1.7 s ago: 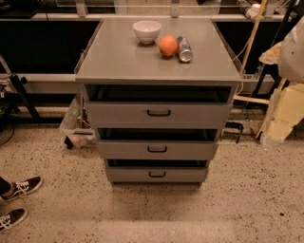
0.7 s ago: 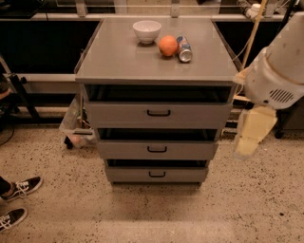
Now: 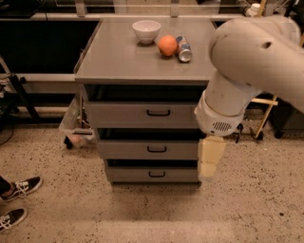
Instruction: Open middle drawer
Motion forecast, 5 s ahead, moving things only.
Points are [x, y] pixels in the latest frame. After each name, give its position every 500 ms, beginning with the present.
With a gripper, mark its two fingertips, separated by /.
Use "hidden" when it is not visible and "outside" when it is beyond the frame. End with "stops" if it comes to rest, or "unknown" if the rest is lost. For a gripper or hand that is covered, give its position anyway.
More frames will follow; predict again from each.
robot gripper: [204, 179]/[195, 112] [203, 185]/[199, 121] [201, 190]/[202, 131] [187, 184]/[194, 134] [178, 171]/[190, 124] [173, 176]/[186, 130] [172, 184]/[186, 138] [174, 188]/[187, 141] [177, 174]/[189, 128] [179, 160]/[191, 116] [180, 161]/[192, 116]

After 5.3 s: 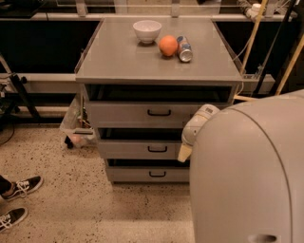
robot gripper: [181, 161]/[192, 116] [180, 162]/[192, 117] [183, 174]/[196, 129] [187, 180]/[200, 138] [189, 166]/[200, 130] [187, 167]/[199, 131] [182, 169]/[195, 132] [184, 165]/[193, 137] [185, 161]/[191, 142] [186, 158]/[190, 145] [187, 159]/[190, 146]

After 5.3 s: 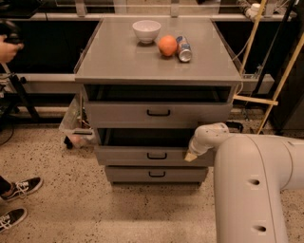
gray drawer with black handle: [157, 146] [157, 147] [157, 148] [157, 150] [157, 151] [157, 152] [157, 153] [157, 153] [158, 155] stops
robot gripper: [187, 160]/[190, 147] [187, 161]/[191, 148] [187, 163]/[191, 150] [188, 166]/[192, 152] [188, 169]/[192, 155] [188, 171]/[192, 157] [188, 172]/[193, 158] [188, 173]/[193, 158] [189, 176]/[193, 161] [189, 176]/[193, 162] [189, 179]/[192, 164]

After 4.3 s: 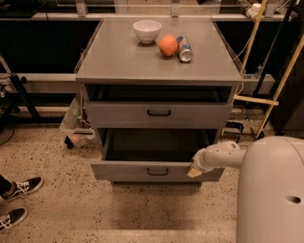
gray drawer with black handle: [158, 155] [158, 156] [158, 157] [158, 158] [158, 159] [158, 160] [158, 160] [158, 161] stops
robot gripper: [189, 176]/[193, 161] [189, 178]/[192, 163] [190, 181]/[192, 165] [190, 183]/[193, 167] [190, 186]/[193, 169] [190, 186]/[194, 170] [191, 187]/[194, 171] [191, 188]/[194, 172] [191, 190]/[194, 174] [191, 191]/[195, 175] [191, 193]/[195, 177]

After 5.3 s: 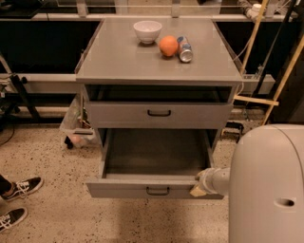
gray drawer with black handle: [158, 164] [158, 164] [158, 165] [158, 166] [158, 167] [158, 168] stops
robot gripper: [191, 194]/[196, 178] [192, 195]/[196, 179] [192, 196]/[197, 180] [192, 199]/[197, 182] [193, 201]/[197, 185] [193, 203]/[197, 186] [193, 204]/[198, 187] [193, 204]/[197, 188] [193, 205]/[197, 189] stops

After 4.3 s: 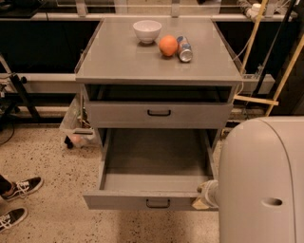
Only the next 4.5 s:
robot gripper: [193, 206]/[198, 190] [193, 207]/[198, 190] [194, 208]/[198, 191] [194, 208]/[198, 191] [194, 208]/[201, 187] [194, 215]/[208, 178] [200, 213]/[220, 169] [210, 207]/[235, 160] [223, 206]/[253, 158] [231, 207]/[266, 160]

